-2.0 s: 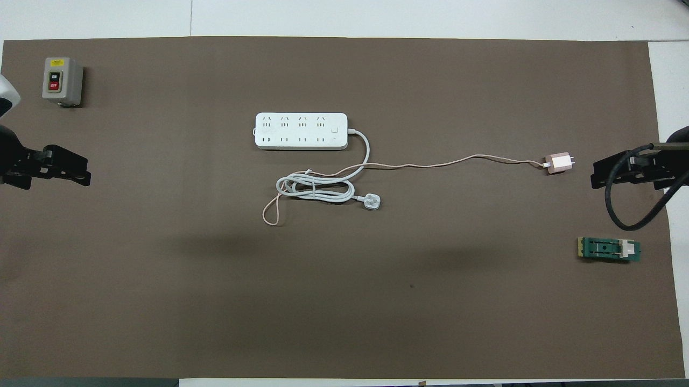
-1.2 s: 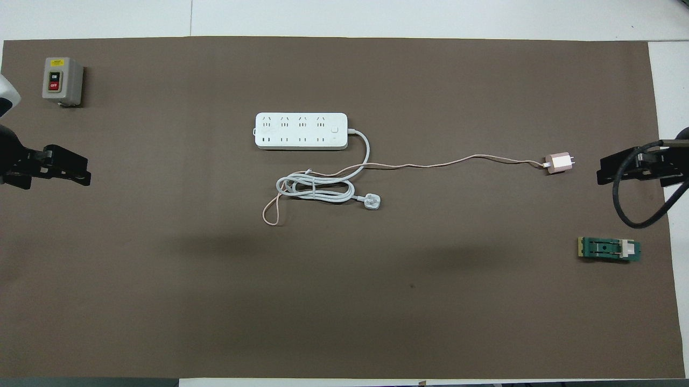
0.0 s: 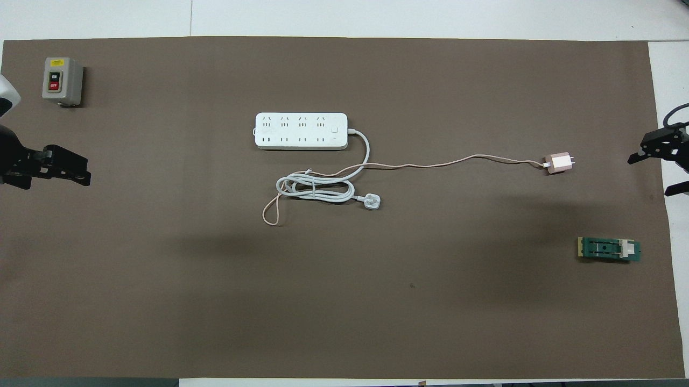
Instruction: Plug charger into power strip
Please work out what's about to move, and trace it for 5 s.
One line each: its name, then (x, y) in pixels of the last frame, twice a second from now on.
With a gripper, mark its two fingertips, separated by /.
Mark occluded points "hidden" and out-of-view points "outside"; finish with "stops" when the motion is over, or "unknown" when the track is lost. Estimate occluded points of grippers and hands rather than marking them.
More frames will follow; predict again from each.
pink charger with cable: (559, 162) (559, 162) (559, 162) (559, 162) (559, 162) (559, 162) (559, 162) (545, 157) (498, 144) (396, 143) (315, 152)
robot's right gripper: (668, 190)/(632, 160) (619, 189)/(599, 152) (577, 182)/(565, 145) (558, 184)/(544, 150) (564, 182)/(550, 148) (563, 179)/(552, 151) (562, 172)/(555, 153) (550, 166)/(542, 147) (507, 156)/(498, 134) (407, 155)/(402, 131) (308, 170)/(306, 144)

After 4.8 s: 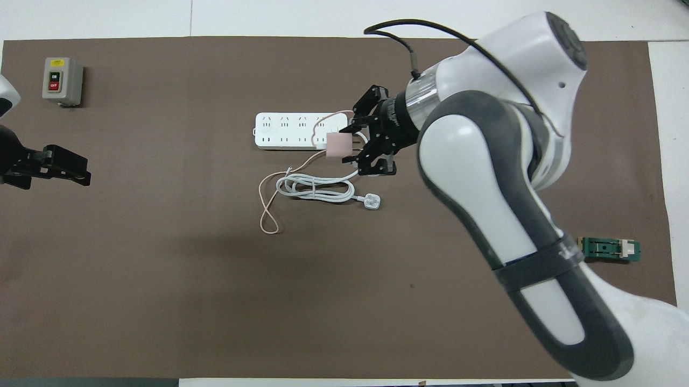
pink charger with cable: (339, 145) (286, 161) (283, 162) (281, 161) (282, 160) (283, 160) (283, 160) (283, 160) (283, 160) (285, 155) (285, 155)
robot's left gripper: (84, 179)/(28, 183) (84, 179)/(28, 183) (83, 182)/(26, 186) (105, 172)/(61, 183) (167, 159)/(151, 173) (210, 160)/(208, 170) (261, 164)/(264, 176) (279, 166)/(283, 178) (286, 170)/(289, 178) (286, 172)/(286, 172) (286, 172)/(286, 172)
robot's right gripper: (345, 161)/(342, 135) (294, 177)/(292, 151) (286, 184)/(285, 158) (288, 177)/(288, 151) (290, 175)/(290, 150) (290, 176)/(290, 150) (291, 175)/(290, 150) (291, 175)/(290, 150) (290, 176)/(290, 150) (293, 170)/(293, 144) (293, 170)/(293, 144)

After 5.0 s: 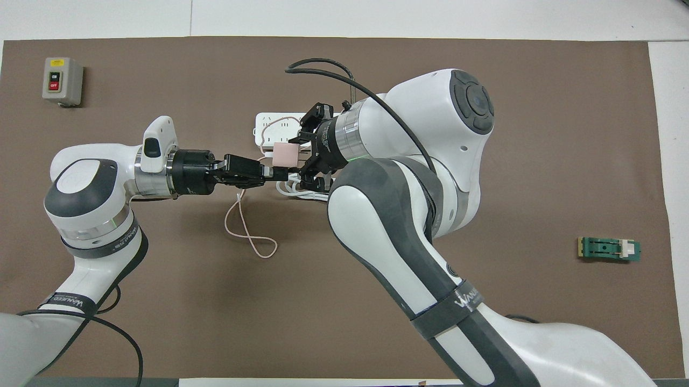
pink charger with cable: (285, 155) (283, 156) (280, 158) (280, 158) (283, 157) (284, 157) (284, 156) (282, 163) (260, 153) (230, 140) (241, 119)
robot's left gripper: (286, 172)/(286, 172) (284, 168)/(285, 173) (263, 147)/(270, 161) (270, 146)/(274, 158) (275, 149)/(277, 154) (275, 149)/(277, 154) (276, 148)/(277, 153) (275, 155)/(276, 159) (254, 147)/(250, 148) (226, 138)/(216, 132) (244, 124)/(237, 110)
robot's right gripper: (293, 170)/(293, 144) (292, 170)/(292, 145) (289, 173)/(288, 148) (289, 173)/(288, 148) (290, 172)/(290, 146) (290, 172)/(290, 146) (291, 177)/(290, 141) (293, 184)/(292, 134) (300, 181)/(300, 131) (344, 155)/(345, 104) (383, 138)/(385, 85)

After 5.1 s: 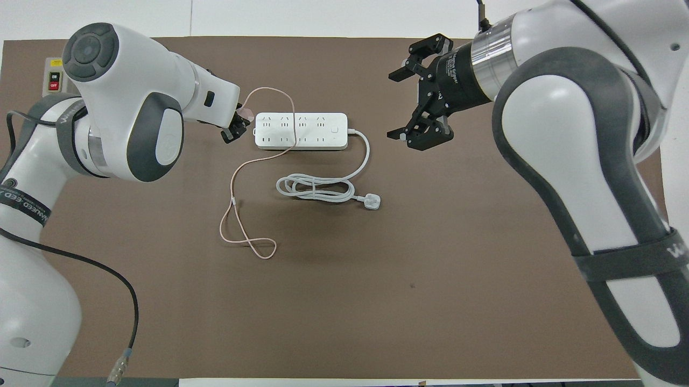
pink charger with cable: (243, 116) (247, 122) (253, 128) hidden hidden hidden hidden hidden hidden hidden hidden
robot's left gripper: (245, 122)/(238, 108) (248, 129)/(244, 115) (253, 133)/(249, 119) (259, 138)/(255, 124) (260, 141)/(257, 127) (263, 140)/(260, 126) stops
robot's right gripper: (390, 134)/(392, 80) (433, 114)/(437, 59) (468, 108)/(470, 51) (515, 118)/(503, 60) (582, 120)/(547, 74) (625, 127)/(570, 104) (649, 145)/(588, 133) (663, 161)/(600, 153) (674, 172)/(609, 166) (678, 151)/(613, 146) (679, 149)/(614, 144)

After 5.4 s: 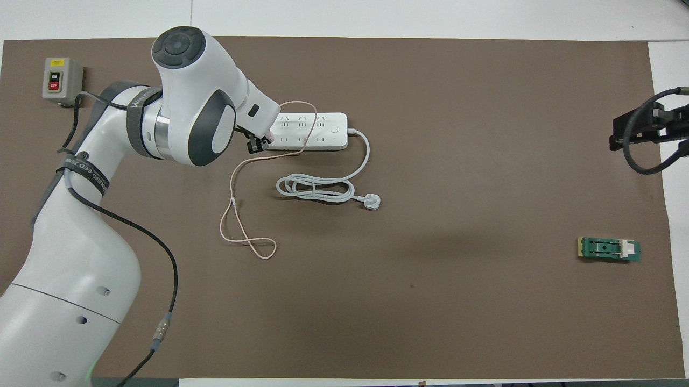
robot's left gripper: (266, 140)/(263, 127) (266, 136)/(264, 124) (266, 136)/(264, 124) (264, 137)/(263, 125) (264, 139)/(265, 126) (262, 140)/(263, 126) (242, 131)/(242, 91) (191, 142)/(172, 100) (118, 149)/(72, 128) (100, 154)/(46, 140) (76, 164)/(17, 160)
robot's right gripper: (681, 149)/(616, 143) outside/(631, 144) outside/(631, 142) (676, 177)/(613, 173) (678, 176)/(615, 171) (678, 176)/(615, 171) (677, 176)/(615, 172) (676, 176)/(613, 173) (671, 175)/(609, 173) (660, 175)/(598, 174) (655, 174)/(593, 174)

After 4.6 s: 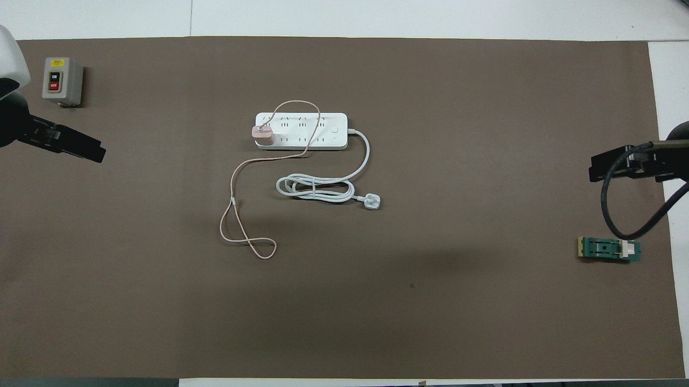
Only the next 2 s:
robot's left gripper: (97, 154)/(42, 141) (69, 169)/(8, 165) (42, 179)/outside (49, 180)/outside (47, 180)/outside

